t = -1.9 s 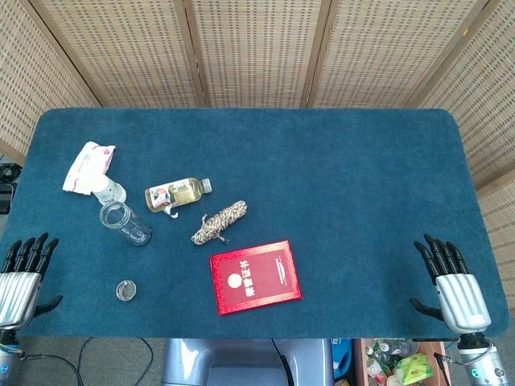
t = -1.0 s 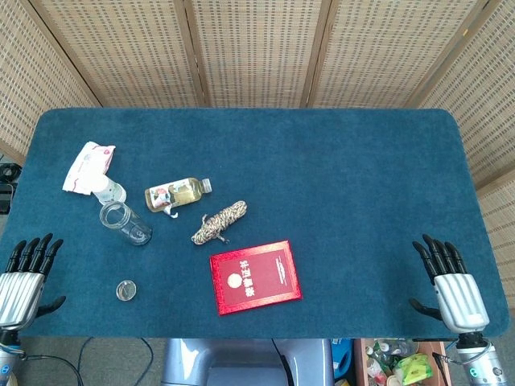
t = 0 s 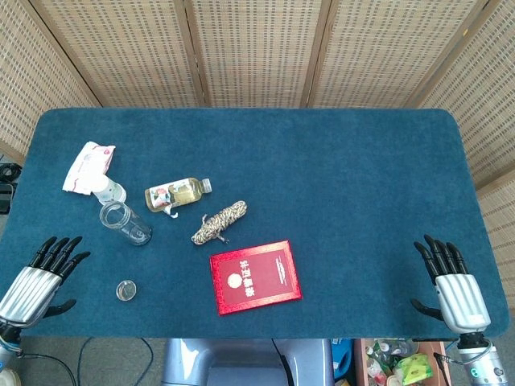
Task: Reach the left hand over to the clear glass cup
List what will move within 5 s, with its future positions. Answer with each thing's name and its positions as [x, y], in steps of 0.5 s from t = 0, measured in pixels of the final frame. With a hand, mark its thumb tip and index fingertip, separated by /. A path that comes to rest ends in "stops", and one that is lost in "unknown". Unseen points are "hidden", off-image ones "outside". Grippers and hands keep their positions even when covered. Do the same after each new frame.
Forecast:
left robot hand: [76, 301]/[89, 253] [86, 299]/[97, 272] [93, 294]/[103, 274] [99, 292]/[105, 280] [108, 291]/[113, 282] [113, 292]/[118, 284] [118, 293]/[124, 284] [122, 293]/[127, 285] stops

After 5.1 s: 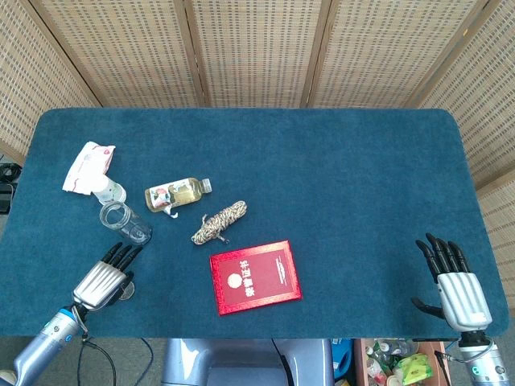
small round metal tea strainer: [125, 289] [122, 284] [119, 272] [116, 256] [109, 235] [108, 213] [104, 211] [109, 211] [112, 213] [115, 215] [116, 216]
left robot hand: [122, 291]/[126, 284] [119, 285]/[123, 278] [116, 274]/[119, 267] [113, 257]/[115, 249] [105, 236]/[107, 228] [105, 215]/[107, 207] [101, 212]/[103, 204] [105, 212]/[108, 205] [107, 214]/[110, 206] [106, 211]/[109, 203] [101, 206]/[106, 175]

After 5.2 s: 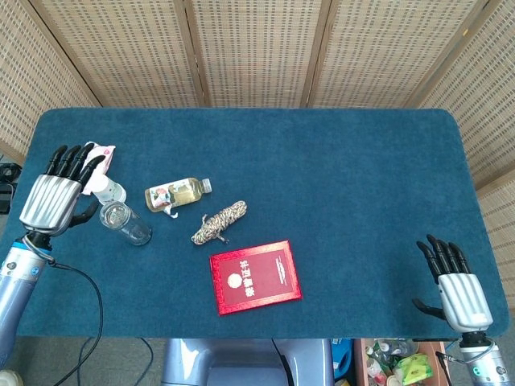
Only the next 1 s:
left robot hand: [97, 203]/[105, 157] [83, 241]/[87, 191] [69, 280]/[70, 225]

